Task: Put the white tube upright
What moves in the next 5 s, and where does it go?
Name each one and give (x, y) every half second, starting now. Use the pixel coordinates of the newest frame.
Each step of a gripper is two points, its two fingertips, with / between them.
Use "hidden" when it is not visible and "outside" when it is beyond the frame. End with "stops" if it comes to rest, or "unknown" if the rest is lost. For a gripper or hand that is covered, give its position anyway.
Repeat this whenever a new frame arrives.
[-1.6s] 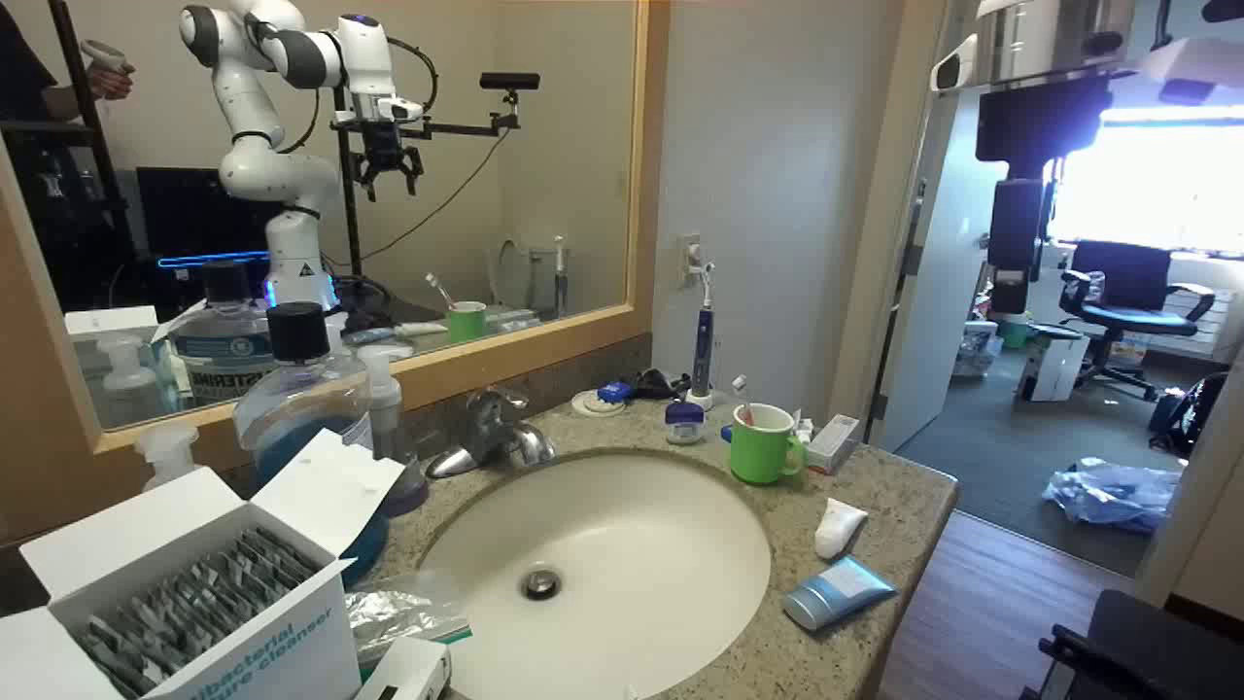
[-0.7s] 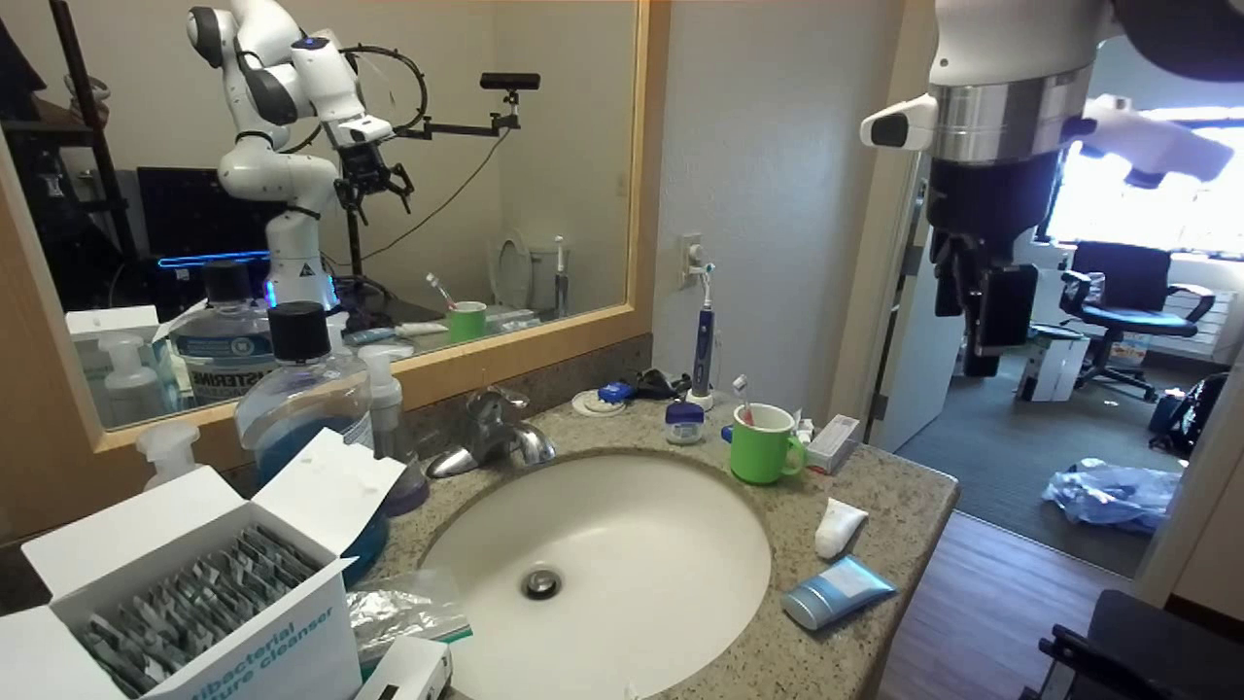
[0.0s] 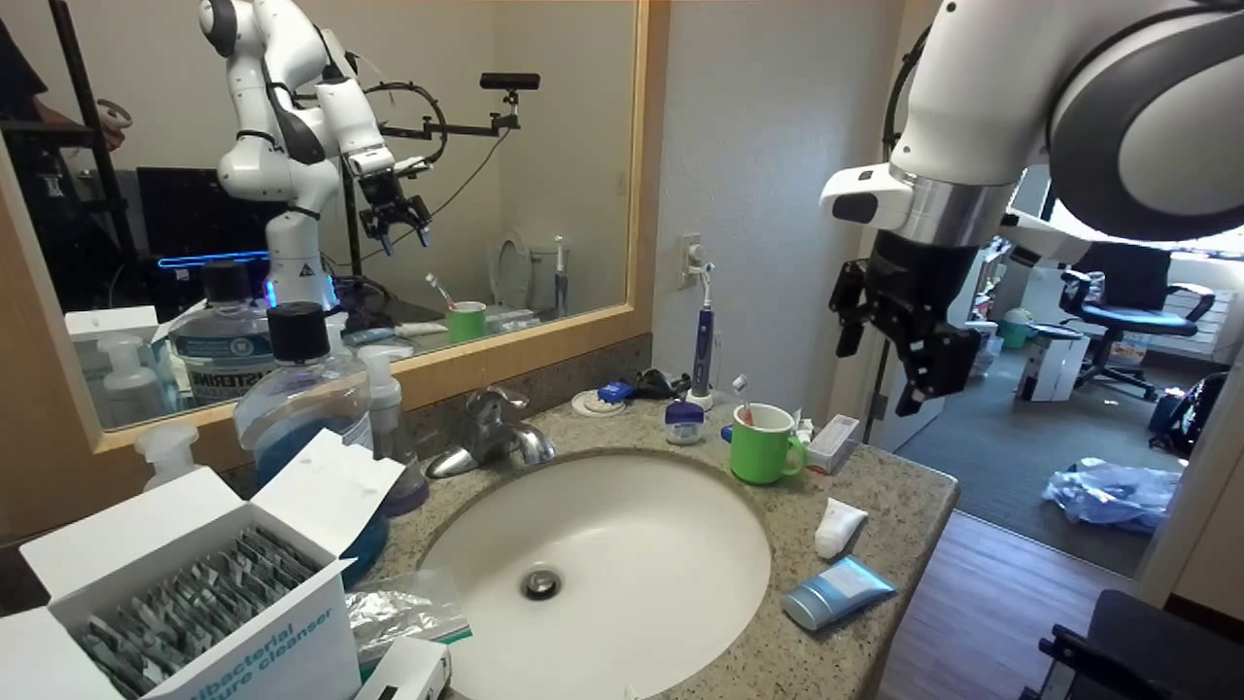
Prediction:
white tube: (838, 527) (838, 527) (838, 527) (838, 527) (838, 527) (838, 527) (841, 520) (848, 508) (854, 496) (872, 470) (900, 449)
gripper: (845, 355)/(903, 408) (838, 375)/(901, 426) (829, 396)/(902, 443) (819, 445)/(902, 480) (801, 473)/(883, 504) (792, 499)/(870, 527) (803, 520)/(865, 543) (814, 522)/(837, 531) (846, 503)/(860, 511) (865, 476)/(878, 485) (880, 462)/(892, 470)

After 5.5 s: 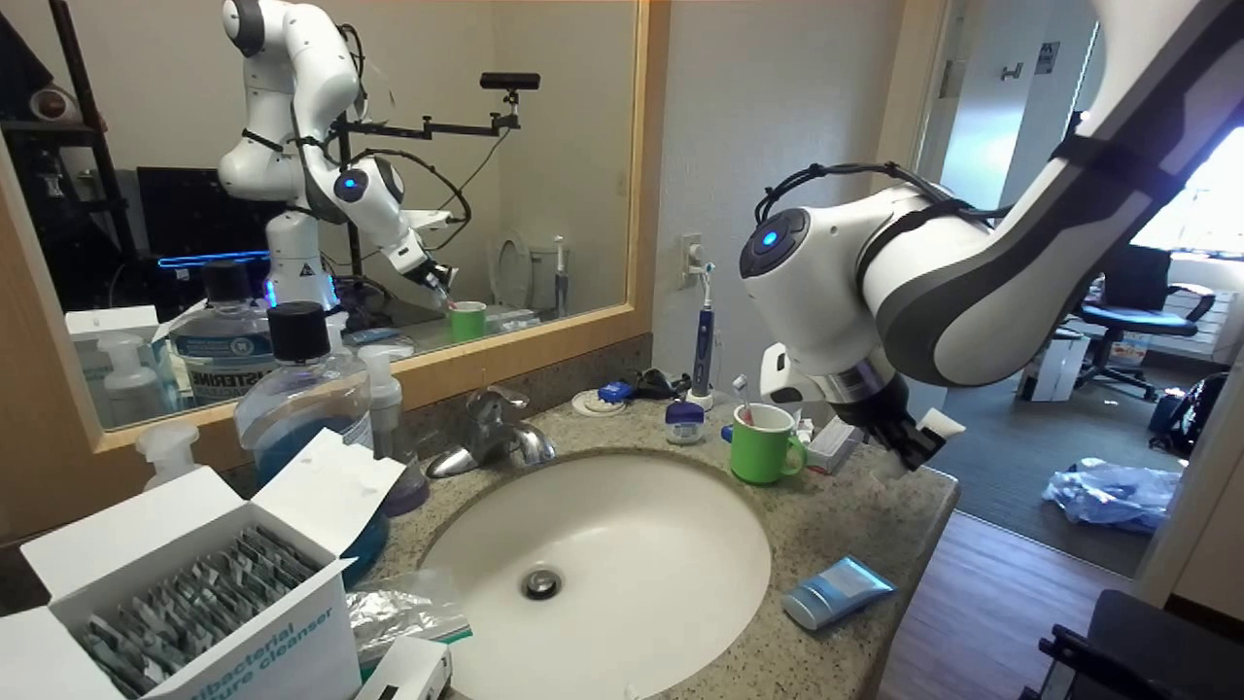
white tube: (921, 439) (900, 451) (877, 468) (880, 464) (877, 458) (876, 452) (888, 434) (892, 426) hidden hidden hidden
gripper: (902, 457)/(914, 464) (883, 466)/(895, 473) (868, 475)/(878, 482) (871, 471)/(881, 479) (871, 471)/(881, 479) (865, 455)/(875, 463) (875, 443)/(886, 451) (875, 442)/(888, 449) (864, 453)/(877, 460) (856, 465)/(867, 472) (862, 471)/(873, 480)

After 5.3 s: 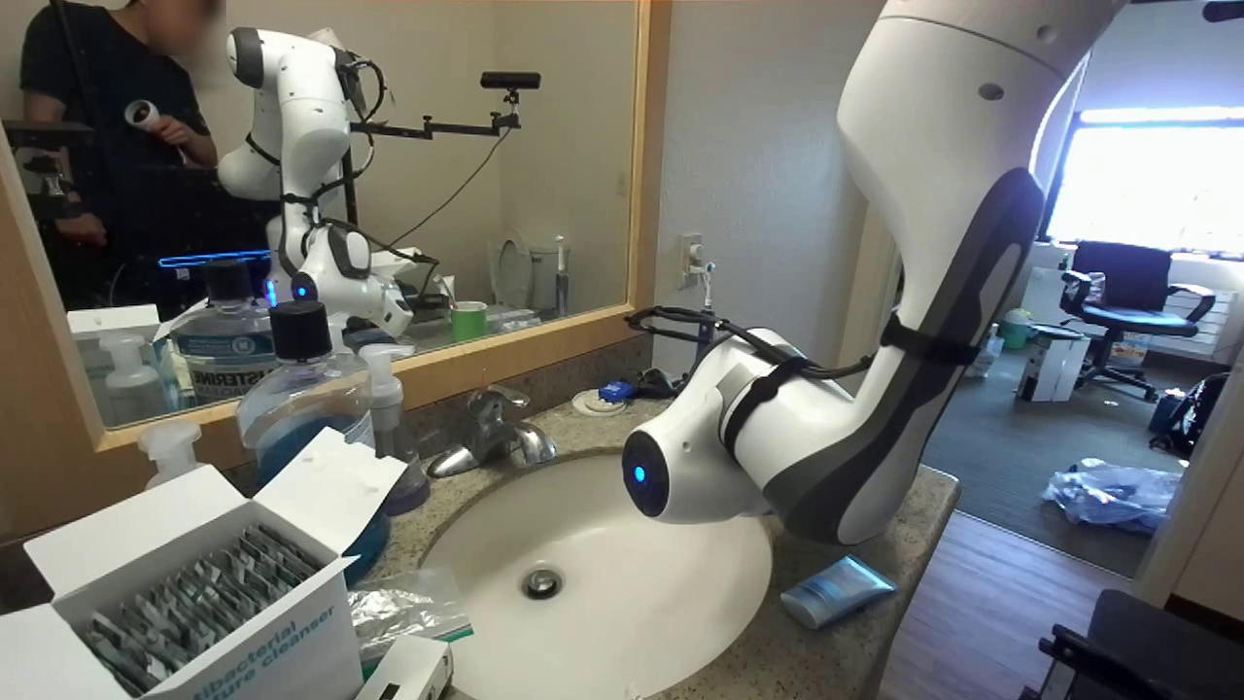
gripper: (861, 463)/(872, 472) (857, 450)/(868, 459) (848, 453)/(859, 461) (845, 460)/(855, 468) (846, 465)/(856, 473) (847, 465)/(857, 472) (841, 458)/(860, 471) (838, 456)/(857, 468) (825, 448)/(866, 476) stops

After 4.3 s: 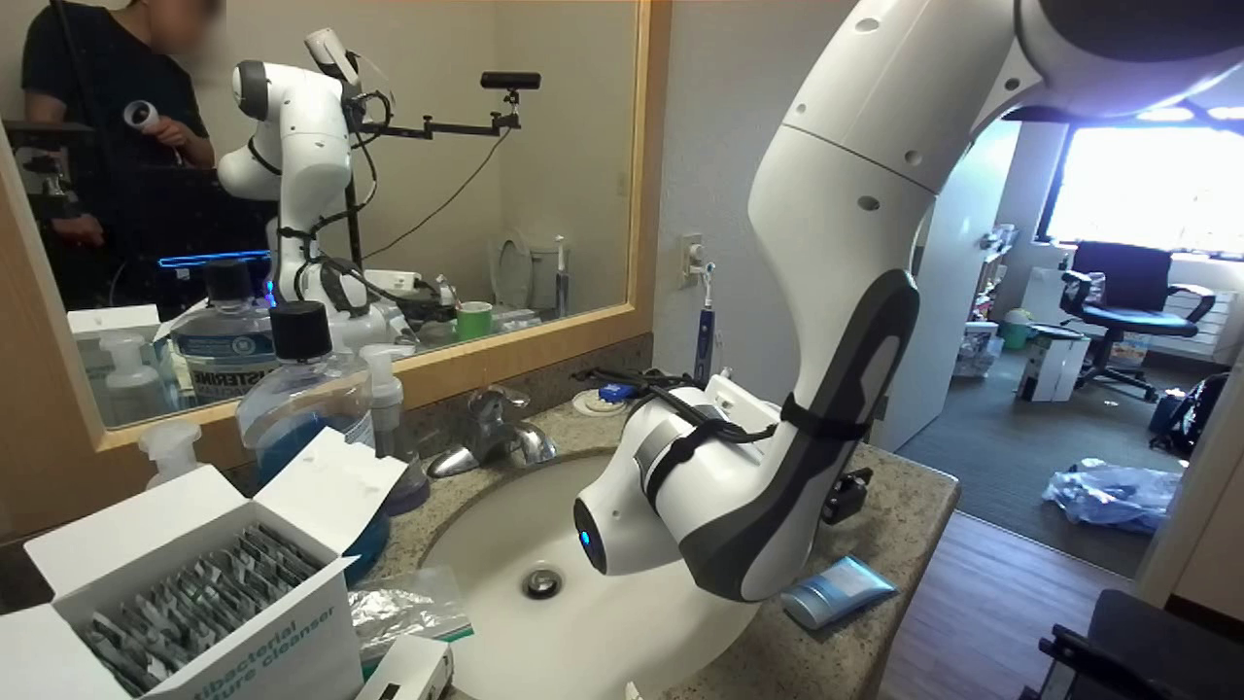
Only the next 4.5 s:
gripper: (821, 447)/(867, 477) (829, 445)/(866, 468) (816, 433)/(879, 467) (814, 433)/(883, 466) (802, 439)/(875, 469) (775, 454)/(852, 477) (771, 445)/(853, 458) (768, 428)/(856, 427) (741, 432)/(842, 417) (699, 413)/(803, 395)

